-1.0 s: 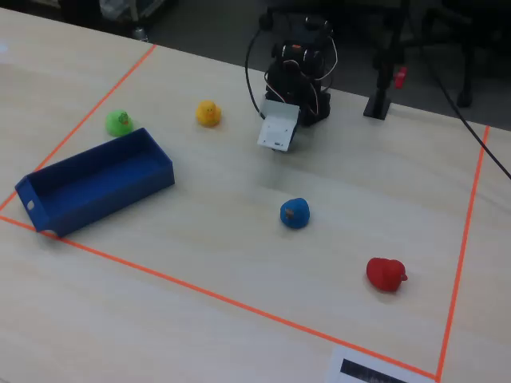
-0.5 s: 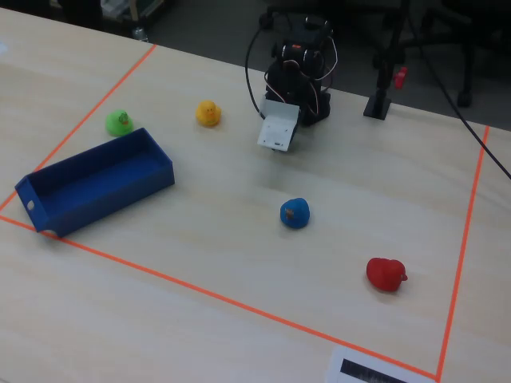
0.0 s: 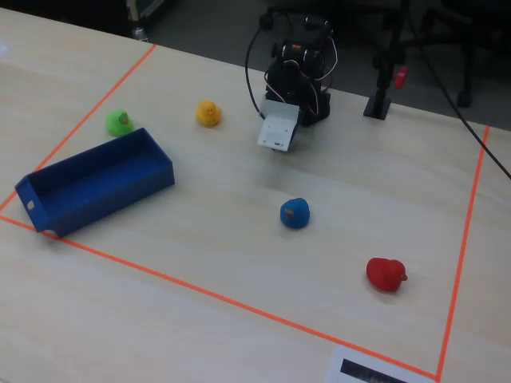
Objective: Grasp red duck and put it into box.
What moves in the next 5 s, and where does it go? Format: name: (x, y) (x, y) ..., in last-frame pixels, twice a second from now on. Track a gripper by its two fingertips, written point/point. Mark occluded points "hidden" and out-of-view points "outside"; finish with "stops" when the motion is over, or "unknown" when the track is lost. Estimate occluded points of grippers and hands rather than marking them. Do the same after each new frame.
gripper: (276, 152)/(276, 152) (276, 152)/(276, 152) (276, 152)/(276, 152) (276, 152)/(276, 152) (277, 152)/(277, 152) (281, 154)/(281, 154) (314, 171)/(333, 170) (368, 190)/(399, 181) (379, 242)/(412, 233) (380, 277)/(413, 269) (380, 286)/(405, 280)

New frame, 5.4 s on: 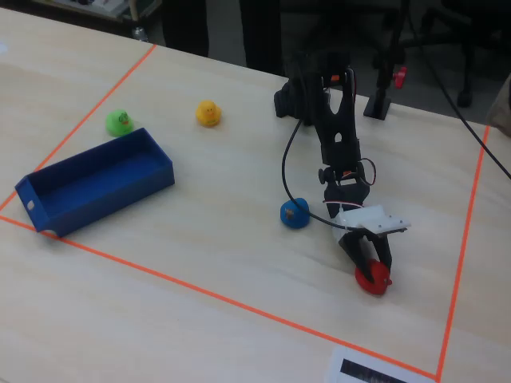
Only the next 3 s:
red duck: (373, 276) (237, 167) (134, 121) (99, 163) (98, 182) stops
gripper: (373, 287)/(379, 286) (267, 220)/(273, 221) (112, 105)/(113, 108) (87, 170)/(87, 173) (84, 182)/(87, 192) (111, 99)/(111, 99) (250, 134)/(250, 134)

